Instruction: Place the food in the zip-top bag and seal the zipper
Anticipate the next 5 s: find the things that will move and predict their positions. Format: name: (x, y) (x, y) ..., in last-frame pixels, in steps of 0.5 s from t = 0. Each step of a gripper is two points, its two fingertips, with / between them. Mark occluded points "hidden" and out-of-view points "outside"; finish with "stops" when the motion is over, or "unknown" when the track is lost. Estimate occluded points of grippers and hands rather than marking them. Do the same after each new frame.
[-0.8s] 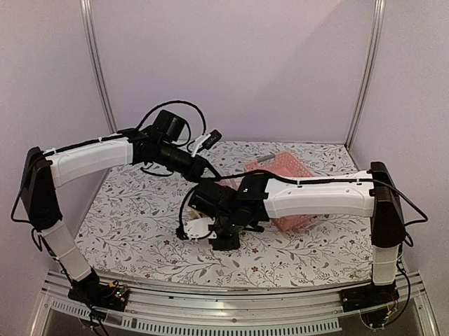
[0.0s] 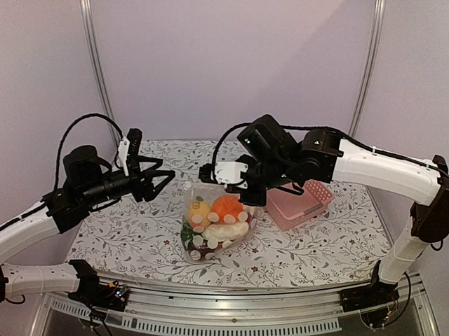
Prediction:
clear zip-top bag of toy food: (217, 220) (216, 223) (215, 224) (214, 221) (212, 211) (205, 209) (205, 211) (204, 215) stops
robot's left gripper: (163, 162)/(174, 173) (180, 186)/(189, 196) (186, 198)/(193, 205) (187, 195)/(189, 197) (189, 185)/(189, 185) (197, 169)/(197, 169) (201, 187)/(201, 187) (198, 192)/(198, 192) (195, 192)/(197, 195) (200, 190)/(200, 191) (200, 192)/(200, 192)
robot's right gripper: (229, 189)/(229, 189) (226, 192)/(226, 192) (221, 192)/(221, 192) (220, 188)/(220, 186) (230, 171)/(235, 156) (221, 167)/(221, 146) (210, 187)/(206, 167) (203, 196)/(199, 180) (201, 187)/(200, 184) (201, 189)/(200, 184) (197, 193)/(194, 180)

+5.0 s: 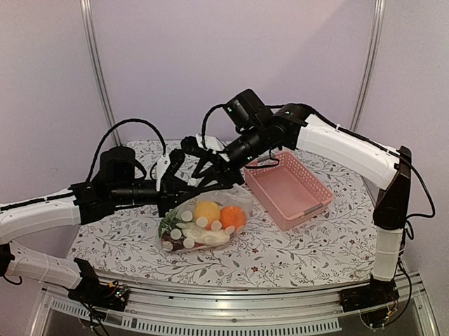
clear zip-top bag of toy food: (204, 218) (204, 218) (204, 218) (202, 217) (198, 215) (193, 213) (190, 213) (191, 213) (190, 209) (182, 169) (199, 195)
robot's left gripper: (200, 192)/(200, 192) (199, 192)/(199, 192) (199, 192)/(199, 192) (198, 190)/(199, 191) (191, 188)/(191, 188) (175, 183)/(175, 183) (171, 187)/(171, 187) (170, 188)/(170, 188) (171, 184)/(171, 184) (177, 136)/(177, 136) (205, 186)/(207, 193)
robot's right gripper: (196, 193)/(193, 180) (193, 192)/(192, 186) (192, 186)/(191, 183) (192, 184)/(192, 182) (193, 182)/(193, 180) (202, 180)/(202, 179) (224, 189)/(223, 187) (230, 192)/(230, 191) (242, 192)/(243, 184) (276, 144)/(281, 133) (286, 154)/(300, 138)

